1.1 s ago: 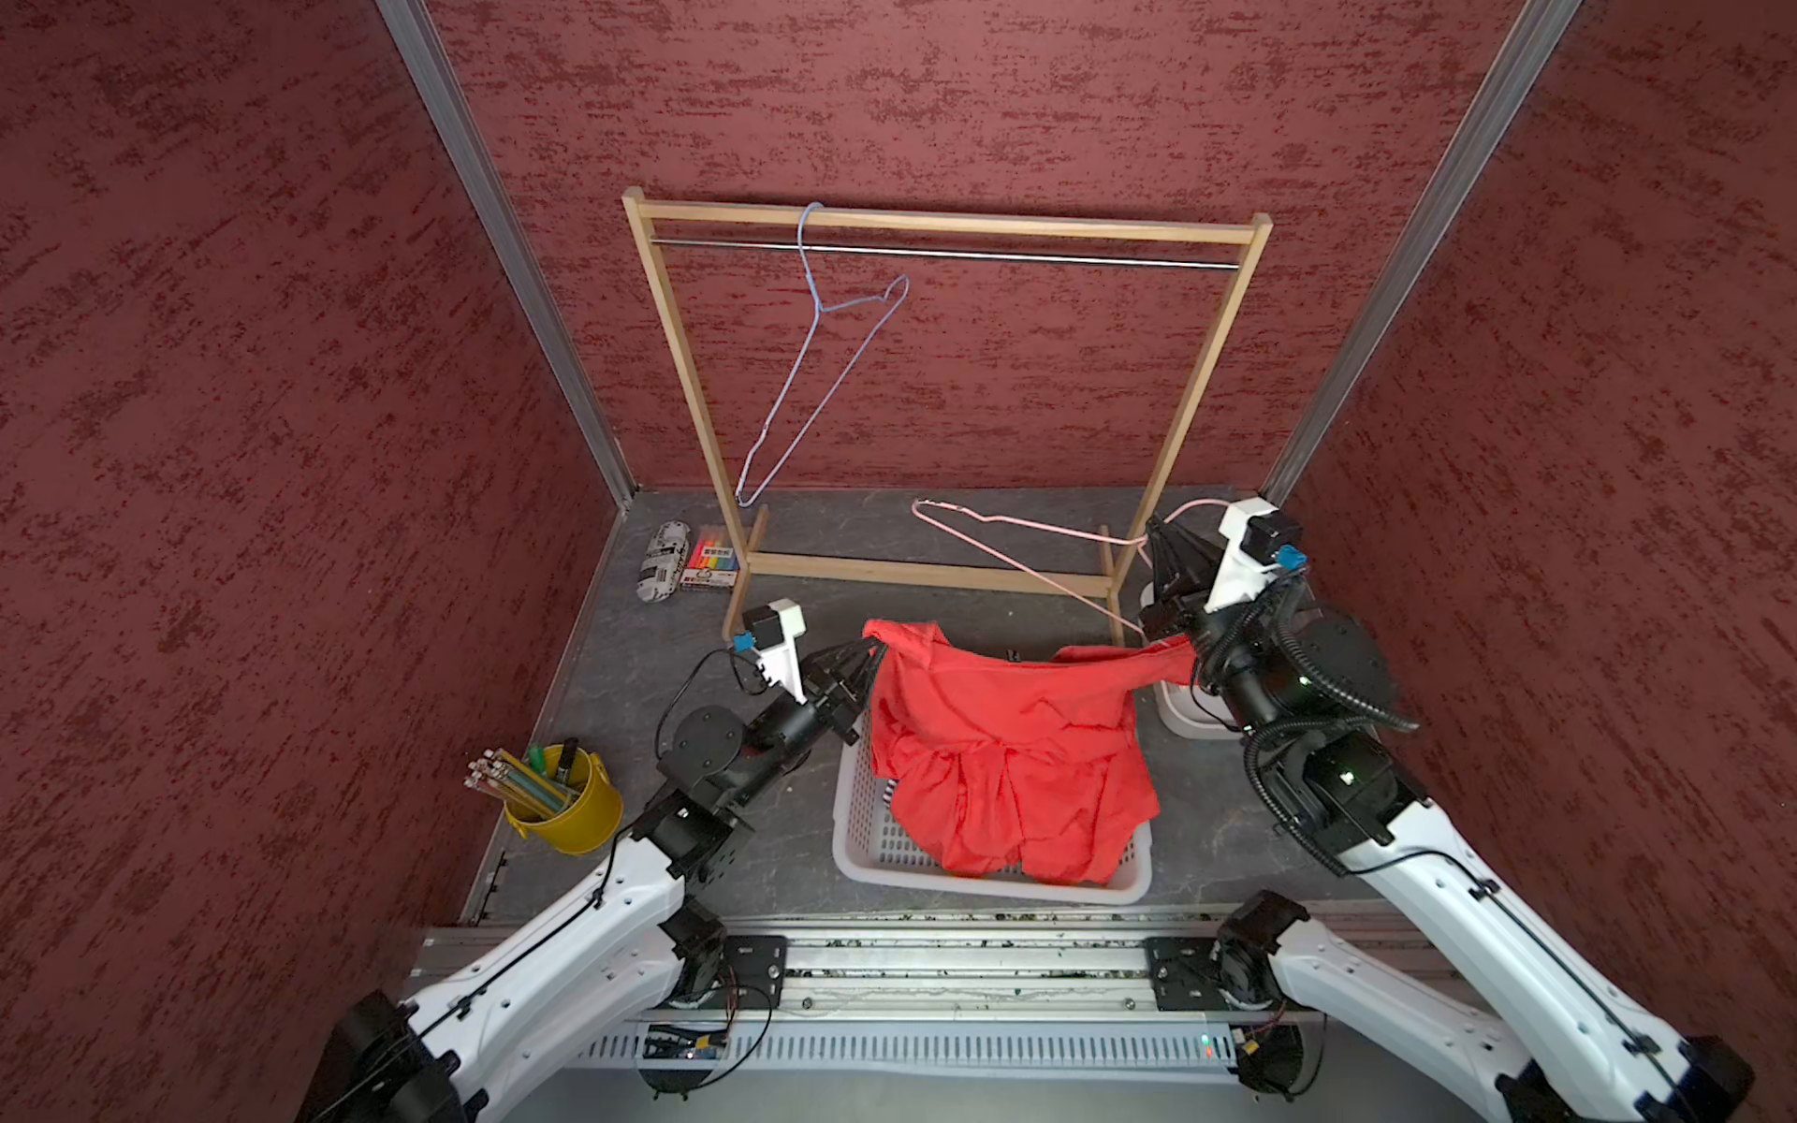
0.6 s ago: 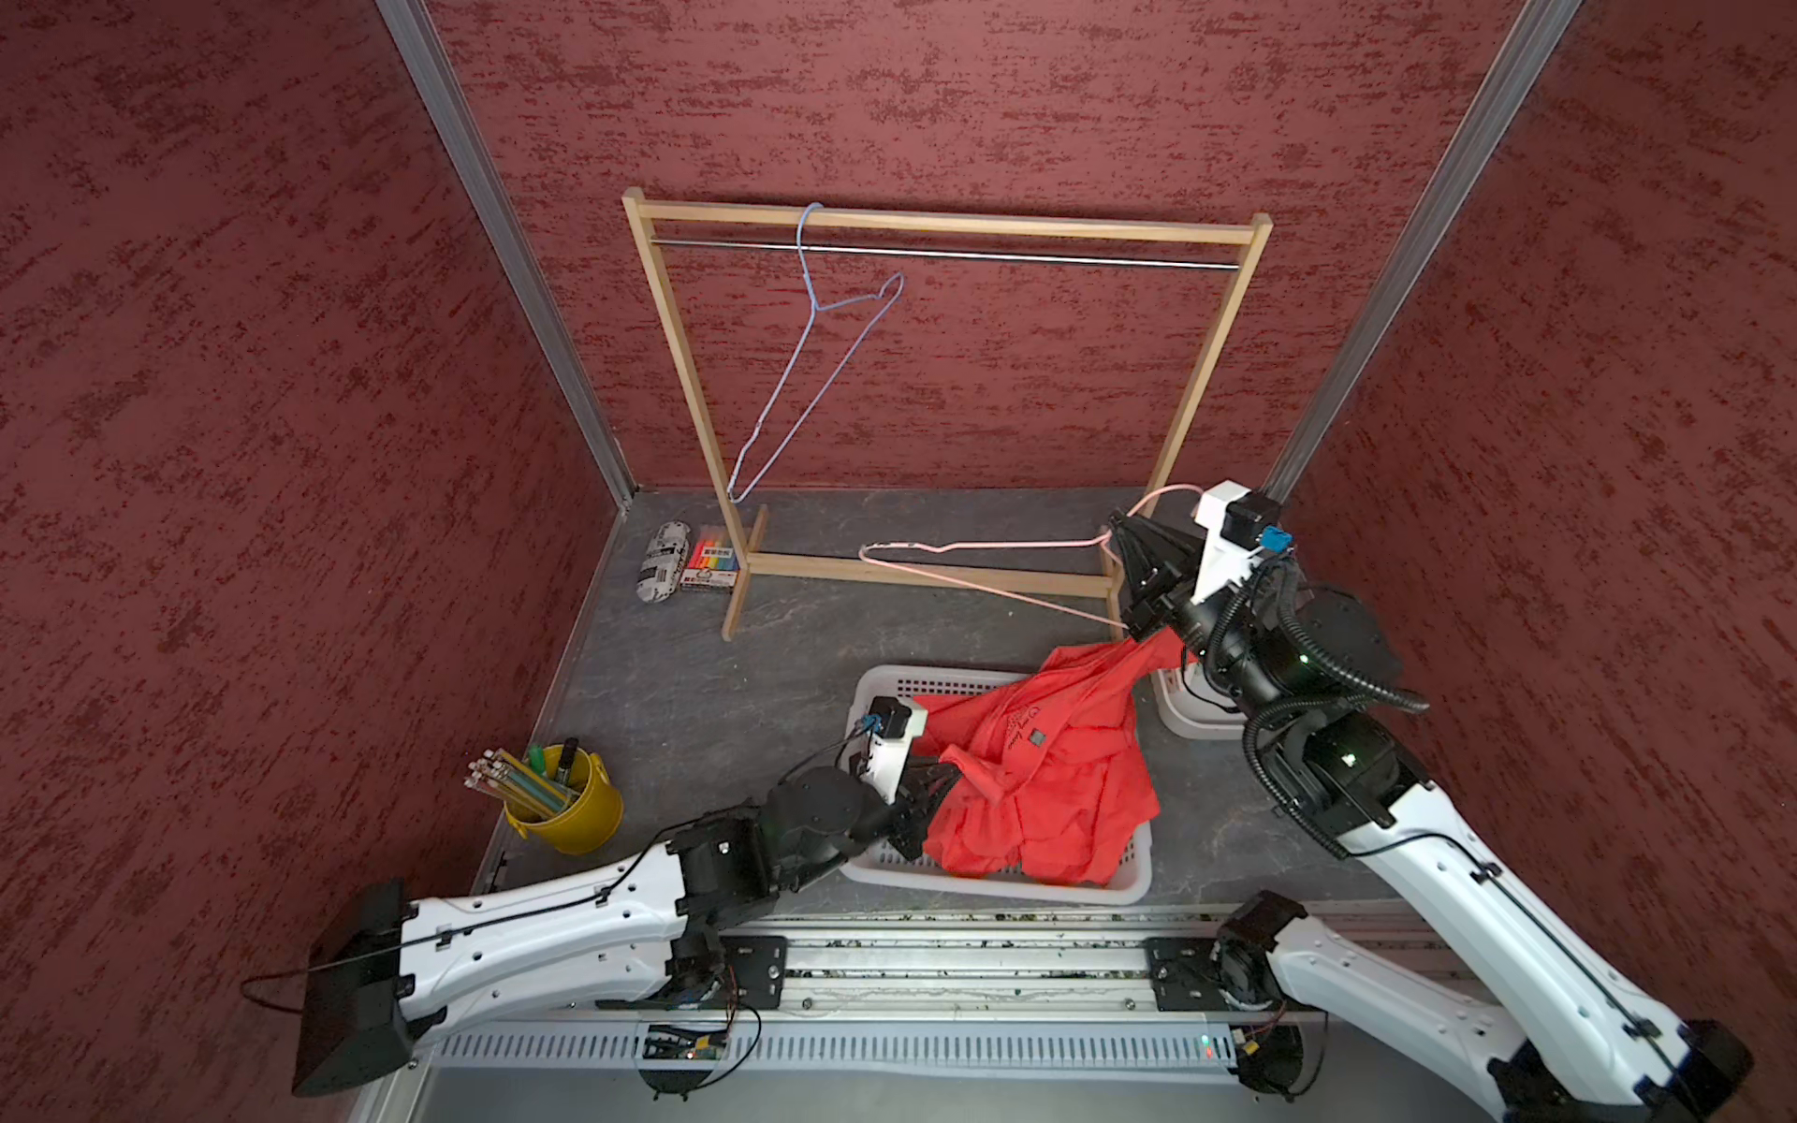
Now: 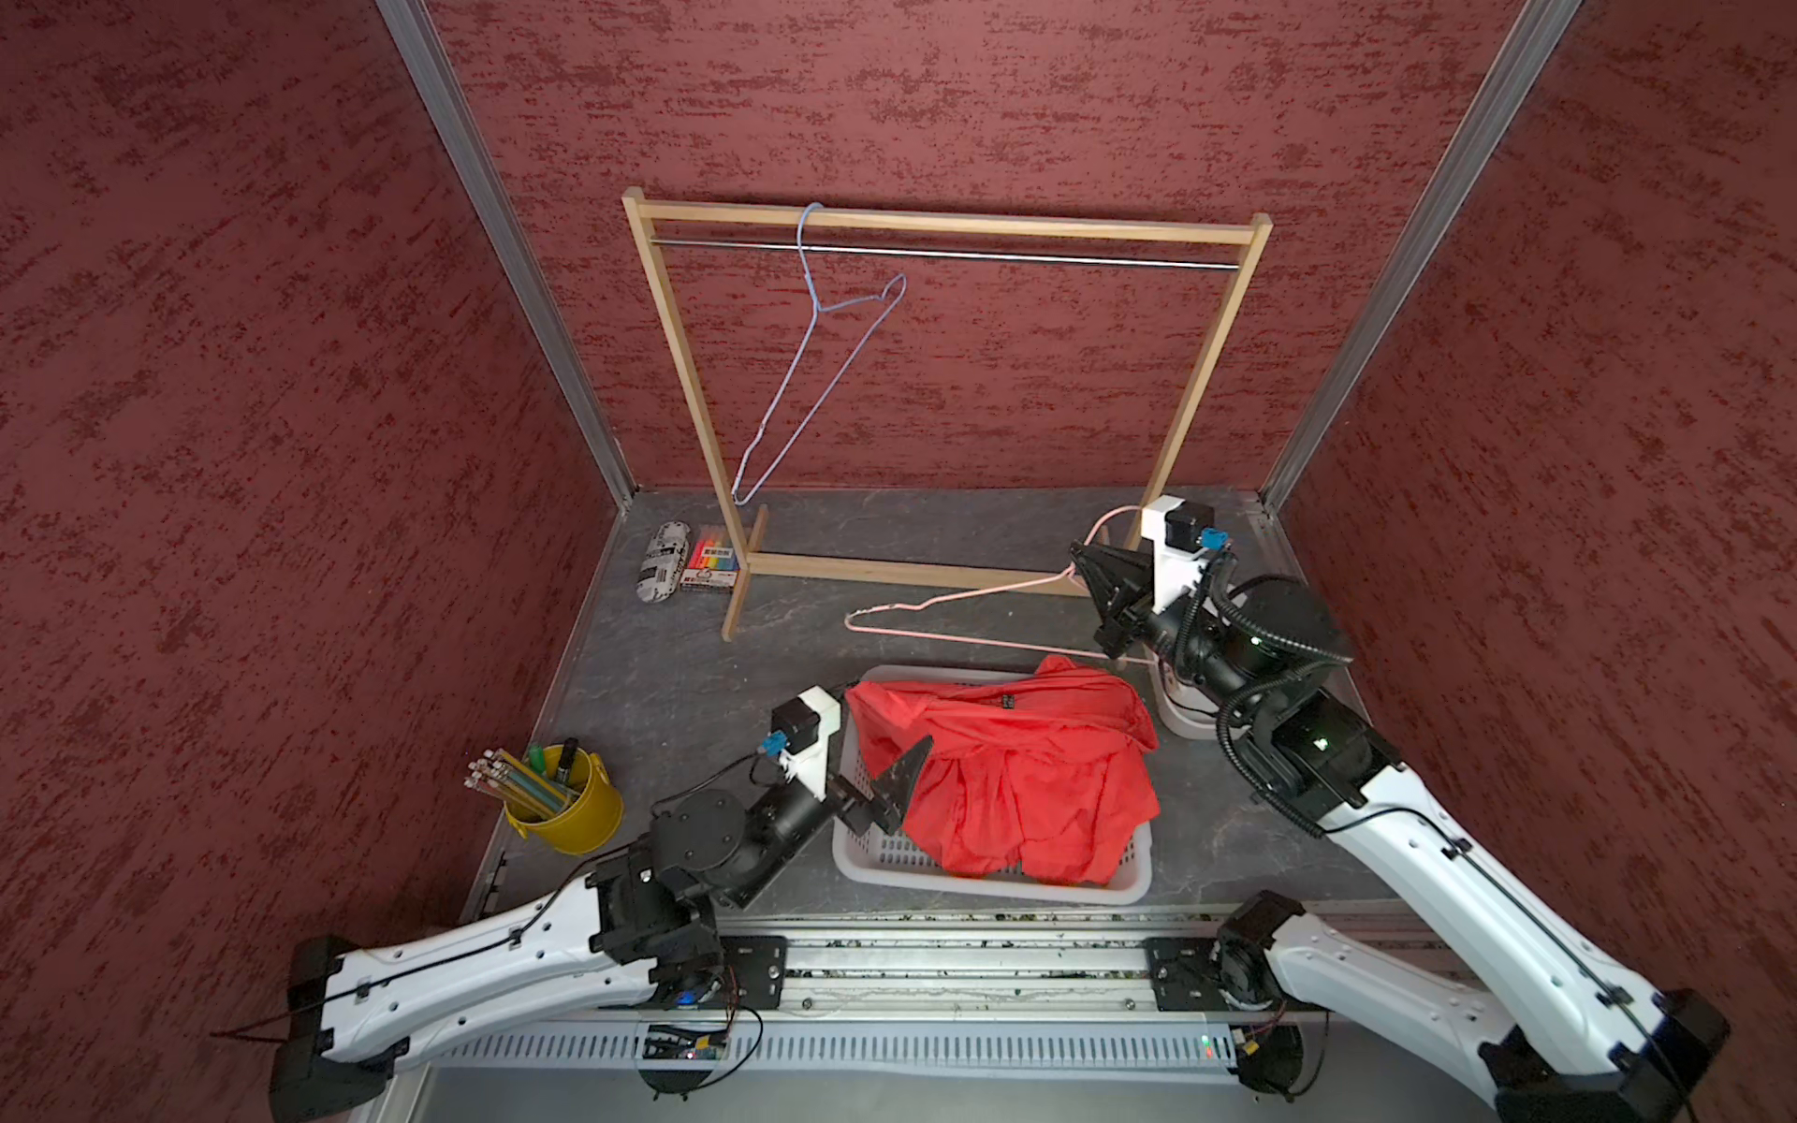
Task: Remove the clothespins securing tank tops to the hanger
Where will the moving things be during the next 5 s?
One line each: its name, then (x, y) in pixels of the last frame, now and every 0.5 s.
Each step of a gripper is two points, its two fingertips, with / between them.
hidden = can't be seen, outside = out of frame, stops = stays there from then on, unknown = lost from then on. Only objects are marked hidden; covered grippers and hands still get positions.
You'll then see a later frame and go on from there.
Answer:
pink wire hanger: (1022, 609) (1028, 606) (1030, 618) (1039, 634) (1028, 625) (1012, 605) (980, 541) (962, 477) (957, 477) (964, 459) (969, 425)
robot's left gripper: (864, 685)/(933, 741) (816, 682)/(837, 703) (898, 601)/(965, 661) (944, 592)/(989, 659) (987, 637)/(997, 654) (973, 625)/(975, 626) (943, 574)/(945, 576) (927, 514)/(929, 516) (923, 515)/(925, 516) (931, 505)/(934, 506) (939, 450)/(942, 451)
robot's right gripper: (1073, 547)/(1078, 544) (1079, 542)/(1084, 540) (1095, 558)/(1100, 555) (1060, 578)/(1064, 574) (1056, 571)/(1060, 567) (1055, 602)/(1104, 556) (1051, 669)/(1086, 654) (1024, 744)/(1059, 736) (992, 767)/(1027, 759) (971, 759)/(1005, 753) (988, 699)/(1027, 684)

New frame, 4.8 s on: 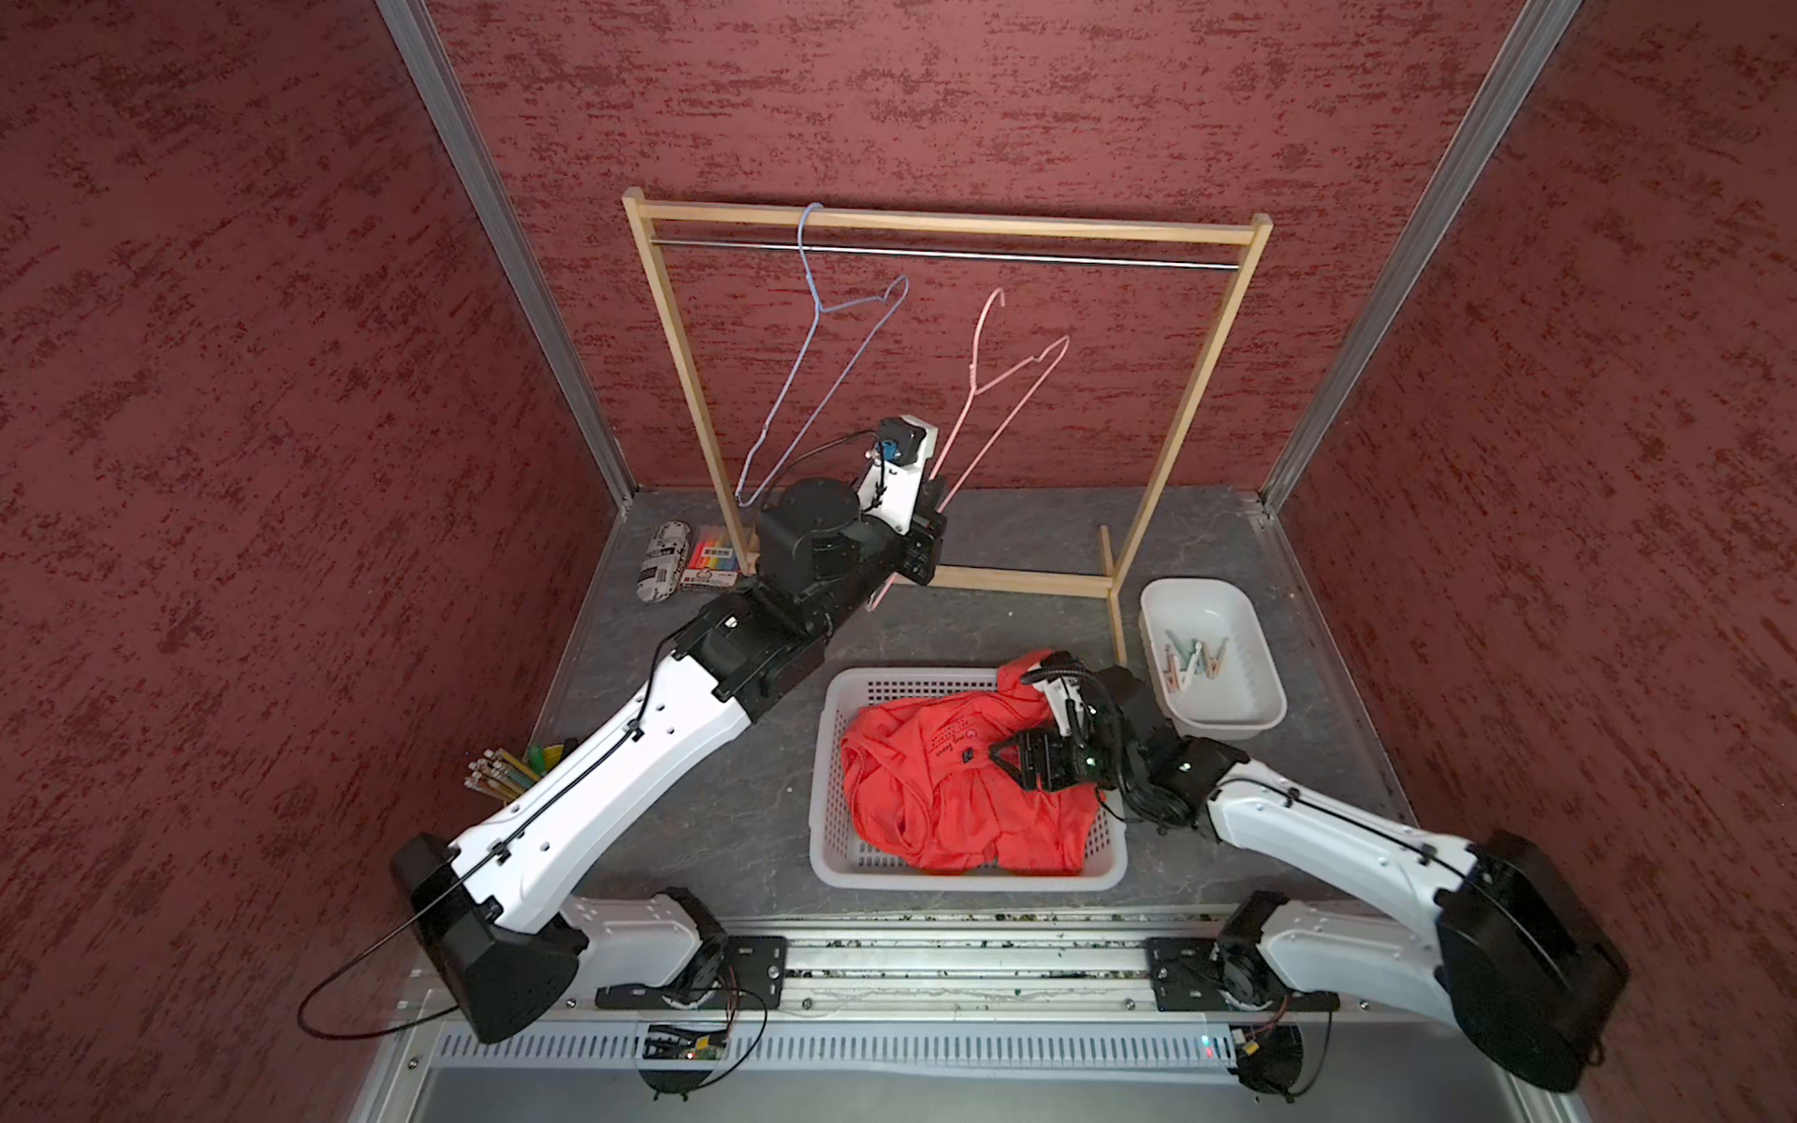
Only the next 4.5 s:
pink wire hanger: (971, 441) (964, 402) (963, 373) (957, 331) (952, 351) (957, 370) stops
robot's left gripper: (939, 478)/(942, 479) (933, 432)/(936, 433) (945, 404)/(947, 404) (938, 375)/(940, 376) (937, 376)/(939, 376) (902, 421)/(972, 436) (863, 542)/(942, 585) (708, 638)/(793, 643) (640, 683)/(712, 659) (692, 622)/(759, 615)
robot's right gripper: (989, 751)/(1027, 743) (994, 684)/(1031, 662) (1003, 689)/(1042, 665) (1004, 682)/(1044, 659) (1004, 683)/(1052, 653) (1004, 676)/(1056, 646) (1019, 615)/(1082, 591) (1164, 575)/(1238, 590) (1198, 631)/(1271, 653) (1184, 624)/(1256, 639)

